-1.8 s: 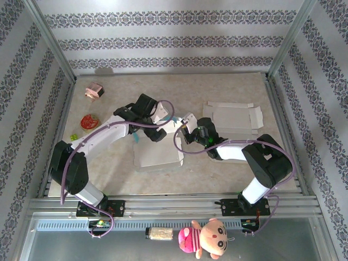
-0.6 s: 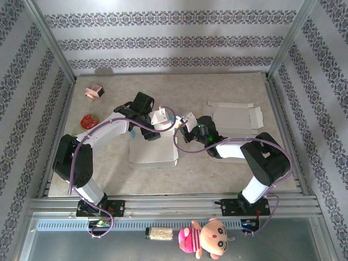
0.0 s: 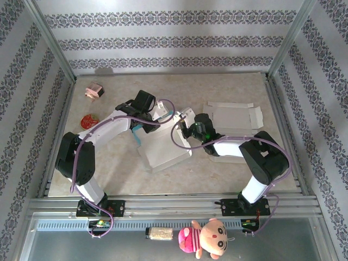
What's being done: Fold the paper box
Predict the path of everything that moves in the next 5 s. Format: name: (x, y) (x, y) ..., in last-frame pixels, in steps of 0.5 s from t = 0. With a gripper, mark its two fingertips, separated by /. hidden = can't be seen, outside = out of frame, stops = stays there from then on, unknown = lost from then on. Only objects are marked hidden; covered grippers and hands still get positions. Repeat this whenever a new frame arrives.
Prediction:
blue and white paper box: (162, 141) (165, 142) (166, 142) (166, 141) (166, 140) (166, 137) (161, 129) (157, 120) stops
robot's left gripper: (154, 121)/(157, 125) (157, 124)/(157, 125) (156, 123)/(158, 126) (156, 122)/(158, 126) (156, 122)/(158, 126) (153, 119)/(160, 128) (147, 106)/(163, 118) (163, 131)/(163, 131) (171, 137)/(171, 137) (174, 136)/(174, 136) (175, 135)/(175, 135)
robot's right gripper: (180, 121)/(180, 120) (179, 123)/(179, 122) (179, 120)/(180, 120) (179, 119)/(180, 119) (179, 119)/(179, 119) (179, 113)/(180, 113) (181, 107)/(182, 107) (182, 110)/(183, 110) (182, 113)/(183, 113) (182, 112)/(183, 113) (180, 115)/(181, 115)

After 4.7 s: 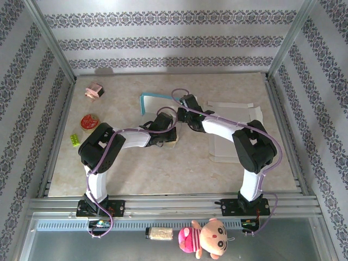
blue and white paper box: (159, 119) (159, 121) (158, 124) (157, 127) (159, 129) (160, 131) (161, 132) (162, 132) (162, 133) (159, 134) (156, 136)
robot's left gripper: (174, 136)/(174, 136) (174, 135)/(175, 135) (156, 122)/(162, 121) (124, 105)/(135, 96) (135, 112)/(140, 108) (136, 114)/(141, 110) (136, 115)/(140, 111) stops
robot's right gripper: (181, 114)/(182, 114) (181, 116)/(181, 117) (182, 118)/(182, 118) (180, 119)/(180, 119) (179, 119)/(180, 119) (170, 125)/(178, 123) (189, 112)/(199, 109) (191, 115)/(198, 109) (185, 116)/(187, 109) (178, 115)/(180, 109) (174, 117)/(177, 111)

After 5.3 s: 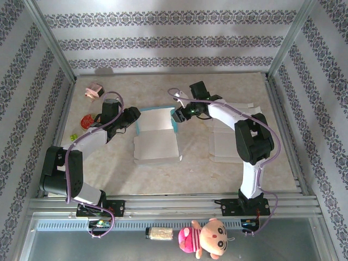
blue and white paper box: (157, 135) (157, 135) (159, 135) (167, 134) (176, 141) (173, 148) (177, 148) (182, 147) (188, 146) (184, 143) (178, 140)
robot's left gripper: (135, 116)/(139, 113) (134, 115)/(139, 111) (134, 117)/(140, 113) (124, 109)/(136, 105) (135, 120)/(146, 119) (138, 134)/(150, 132) (137, 133)/(150, 131) (137, 133)/(150, 131) (125, 132)/(141, 128) (114, 119)/(133, 121) (111, 117)/(131, 121)
robot's right gripper: (172, 117)/(177, 113) (170, 124)/(174, 121) (172, 125)/(172, 124) (171, 105)/(171, 105) (169, 117)/(169, 117) (171, 132)/(171, 131) (177, 135)/(178, 130) (177, 132)/(177, 132) (174, 136)/(174, 136) (157, 143)/(154, 141) (152, 137)/(146, 131)

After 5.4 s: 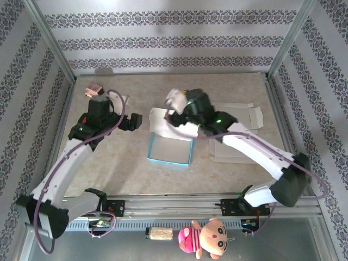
blue and white paper box: (172, 137) (172, 137) (172, 137) (172, 137) (173, 134) (174, 126) (175, 119) (175, 121) (174, 124) (174, 133) (173, 135)
robot's left gripper: (121, 110)/(140, 116) (137, 110)/(152, 118) (142, 111)/(154, 123) (144, 111)/(154, 122) (148, 118)/(149, 119) (152, 111)/(152, 112) (154, 107)/(154, 107) (156, 112)/(156, 112) (153, 119)/(155, 119) (154, 130)/(160, 129) (152, 131)/(160, 130)
robot's right gripper: (167, 113)/(180, 98) (190, 128)/(206, 123) (194, 127)/(198, 125) (194, 125)/(195, 125) (194, 124)/(195, 123) (195, 116)/(195, 116) (193, 107)/(193, 107) (193, 111)/(193, 111) (192, 117)/(193, 117) (191, 122)/(197, 122) (190, 124)/(201, 124)

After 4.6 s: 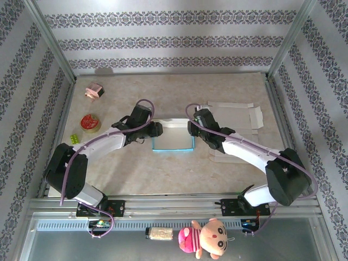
blue and white paper box: (173, 135) (173, 135) (173, 135) (174, 134) (174, 133) (174, 133) (173, 133) (172, 132) (172, 131) (172, 131) (174, 128)
robot's left gripper: (154, 131)/(161, 130) (150, 129)/(158, 128) (134, 113)/(147, 109) (144, 116)/(157, 112) (145, 120)/(157, 116) (148, 124)/(160, 118) (151, 124)/(160, 120) (152, 123)/(159, 120) (151, 124)/(159, 121) (151, 124)/(158, 120) (151, 122)/(160, 117)
robot's right gripper: (191, 124)/(198, 123) (191, 123)/(203, 122) (190, 114)/(203, 113) (188, 121)/(200, 123) (187, 116)/(203, 118) (183, 114)/(198, 116) (182, 115)/(195, 117) (182, 114)/(193, 119) (182, 115)/(191, 121) (182, 111)/(191, 119) (183, 102)/(191, 111)

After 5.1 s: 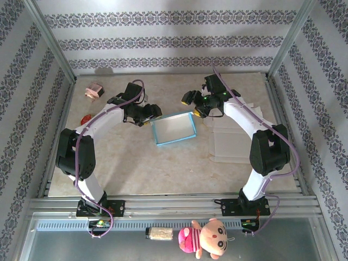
robot's left gripper: (151, 121)/(160, 116) (140, 110)/(153, 107) (140, 114)/(155, 114) (136, 122)/(150, 120) (140, 138)/(149, 132) (149, 139)/(152, 137) (152, 138)/(153, 137) (151, 138)/(153, 137) (150, 138)/(155, 134) (140, 136)/(148, 132) (135, 115)/(147, 113)
robot's right gripper: (183, 103)/(192, 111) (189, 104)/(204, 103) (190, 125)/(202, 115) (191, 120)/(195, 117) (192, 116)/(194, 115) (190, 115)/(191, 114) (188, 113)/(190, 112) (186, 115)/(188, 115) (190, 124)/(192, 124) (189, 122)/(193, 122) (184, 112)/(197, 110)

